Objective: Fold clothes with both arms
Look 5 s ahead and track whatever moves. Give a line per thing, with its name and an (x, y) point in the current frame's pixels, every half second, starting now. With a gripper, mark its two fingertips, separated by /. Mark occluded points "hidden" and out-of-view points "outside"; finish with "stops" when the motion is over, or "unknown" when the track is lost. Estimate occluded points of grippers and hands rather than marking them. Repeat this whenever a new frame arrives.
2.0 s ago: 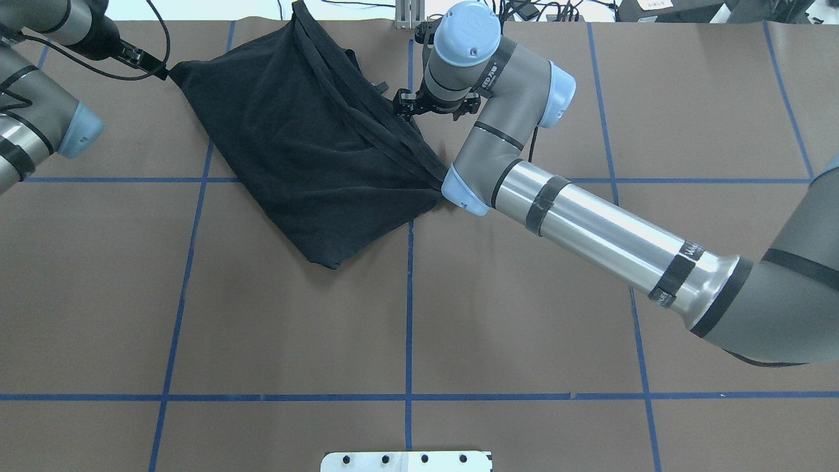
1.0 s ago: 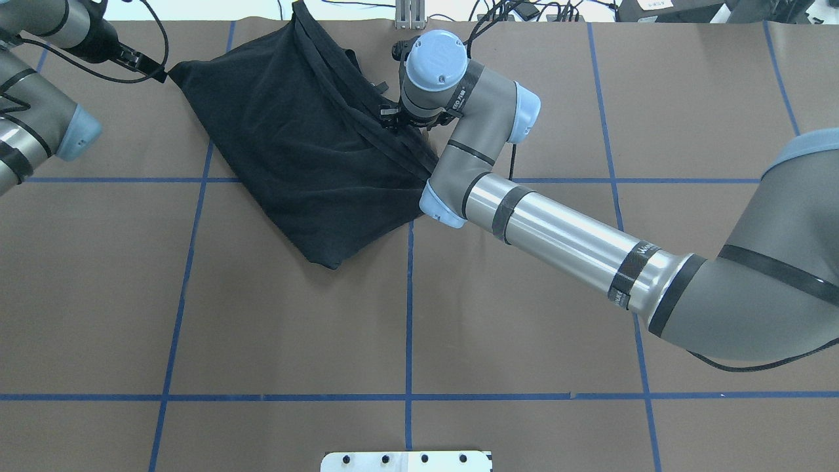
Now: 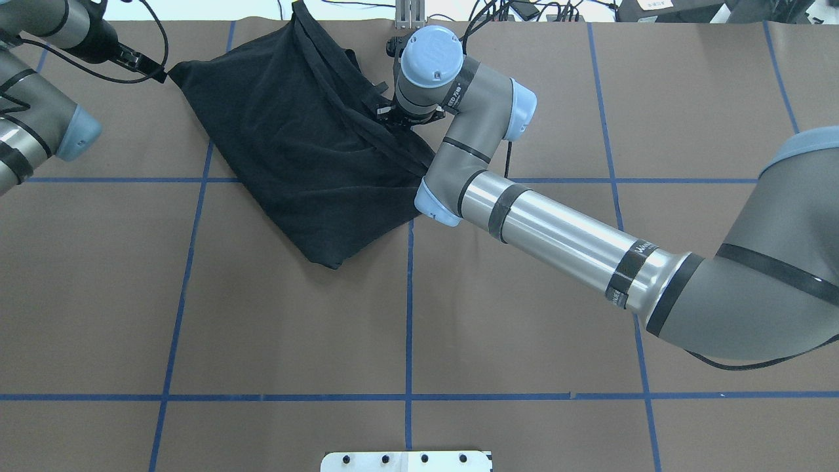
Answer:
black garment: (312, 139) (312, 141) (325, 176) (344, 209) (356, 220) stops
robot's right gripper: (404, 125)/(405, 125) (390, 136)/(391, 136) (402, 187)/(404, 187) (429, 246)/(430, 246) (442, 255)/(443, 254) (443, 237)/(465, 237) (401, 239)/(453, 235) (391, 270)/(438, 254) (410, 302)/(445, 278) (417, 301)/(444, 280) (410, 297)/(436, 277)

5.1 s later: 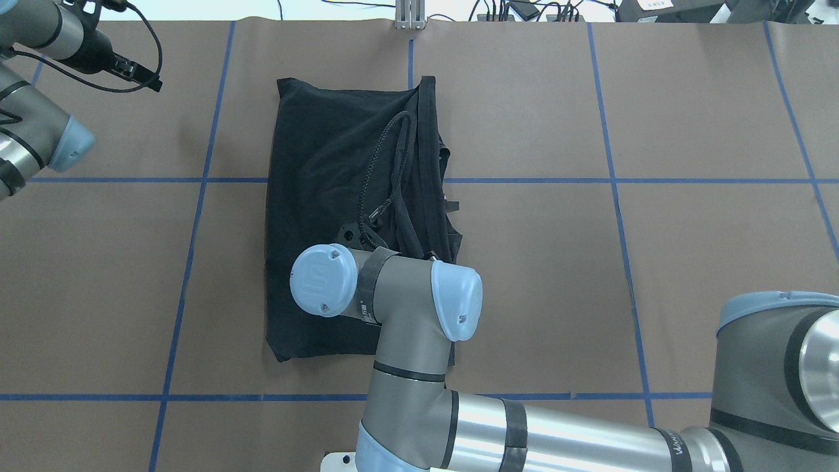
robot's right gripper: (408, 297)/(434, 277) (404, 298)/(429, 278) (412, 293)/(430, 277) (414, 290)/(430, 277) (405, 280)/(422, 266) (384, 229)/(401, 217) (377, 213)/(393, 202) (390, 212)/(400, 204) (399, 210)/(399, 210) (390, 215)/(404, 205) (393, 219)/(409, 207)

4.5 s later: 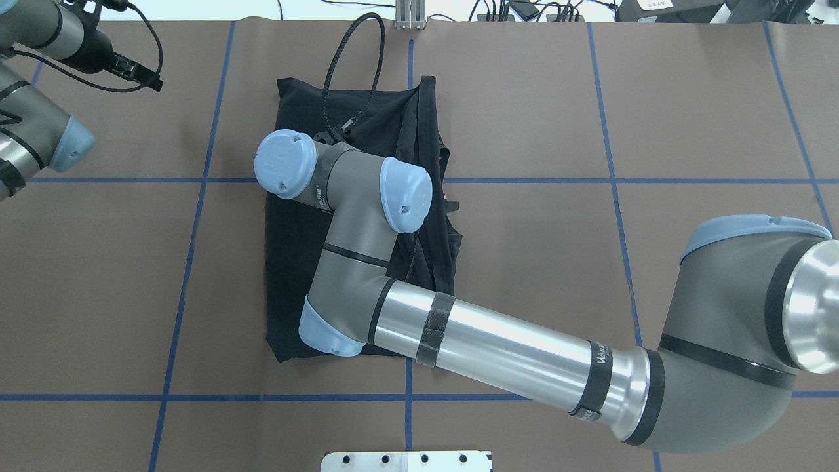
robot's right gripper: (390, 215)/(404, 205) (393, 219)/(409, 208) (404, 210)/(405, 209) (439, 219)/(439, 218) (430, 223)/(452, 209) (409, 239)/(451, 216) (408, 253)/(449, 231) (420, 251)/(459, 227) (431, 245)/(470, 218) (465, 254)/(505, 225) (464, 256)/(504, 227)

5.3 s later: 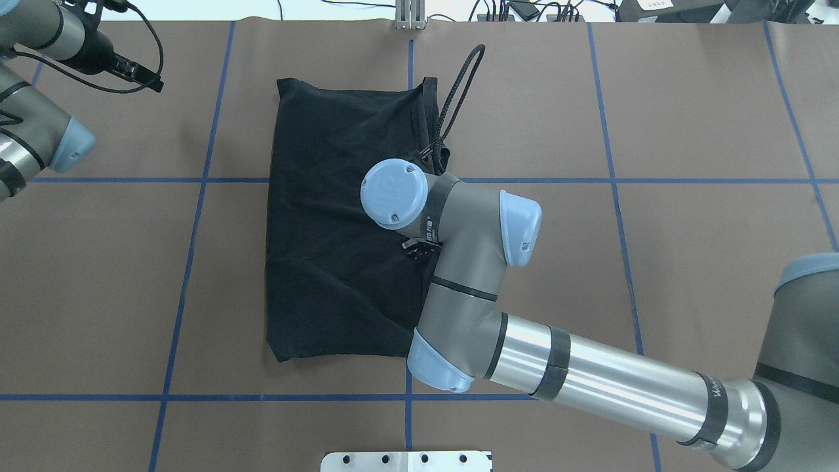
robot's left gripper: (120, 70)/(160, 87) (120, 70)/(160, 87) (120, 70)/(160, 87) (120, 70)/(160, 87) (125, 68)/(165, 83) (152, 114)/(192, 120) (201, 207)/(242, 206) (244, 291)/(286, 283) (252, 343)/(295, 333) (269, 349)/(295, 341) (283, 346)/(284, 346)
robot's right gripper: (436, 248)/(477, 221) (424, 241)/(465, 215) (444, 235)/(483, 208) (487, 239)/(526, 211) (477, 233)/(519, 206) (446, 243)/(494, 228) (456, 272)/(507, 272) (460, 294)/(509, 306) (460, 302)/(508, 315) (458, 307)/(506, 318) (451, 319)/(499, 330)

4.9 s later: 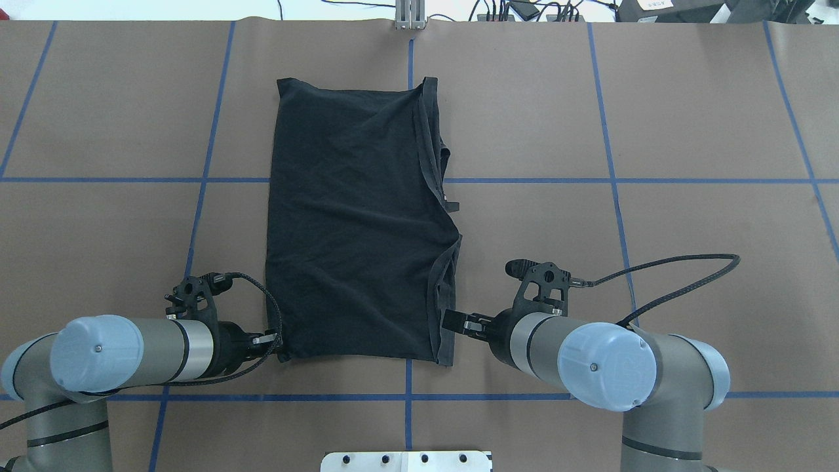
black garment: (358, 220) (358, 220) (358, 220) (358, 220) (358, 220) (358, 220) (358, 220) (358, 220) (358, 220) (358, 230) (363, 253)
robot's left gripper: (283, 346)/(284, 346) (284, 346)/(285, 346) (284, 346)/(285, 346) (284, 346)/(285, 346) (285, 346)/(286, 346) (285, 346)/(286, 346) (285, 346)/(286, 346) (285, 346)/(286, 345) (287, 346)/(288, 345) (290, 353)/(291, 353) (277, 370)/(278, 369)
robot's right gripper: (453, 317)/(501, 328) (432, 318)/(478, 334) (415, 302)/(459, 321) (417, 291)/(458, 314) (418, 296)/(459, 320) (421, 303)/(461, 325) (427, 308)/(447, 319) (433, 313)/(438, 315) (429, 308)/(430, 309) (427, 309)/(429, 310) (451, 349)/(453, 350)

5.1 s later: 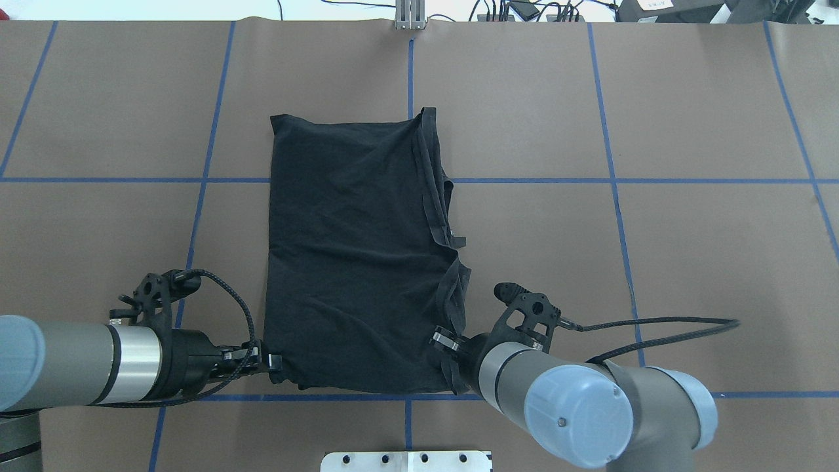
black garment: (363, 256) (367, 244) (370, 232) (371, 223) (370, 216) (370, 204) stops
robot's left gripper: (276, 373)/(277, 373) (290, 339)/(291, 338) (297, 259)/(298, 259) (288, 201)/(290, 200) (285, 164)/(286, 164) (290, 150)/(292, 150) (269, 131)/(300, 131) (223, 116)/(270, 122) (212, 117)/(259, 124) (207, 121)/(253, 129) (202, 121)/(249, 128)
robot's right gripper: (453, 353)/(455, 354) (449, 317)/(451, 318) (425, 237)/(427, 238) (432, 183)/(434, 184) (429, 149)/(431, 150) (431, 138)/(433, 139) (418, 116)/(430, 122) (374, 104)/(420, 127) (343, 180)/(390, 196) (361, 189)/(374, 192) (352, 160)/(352, 160)

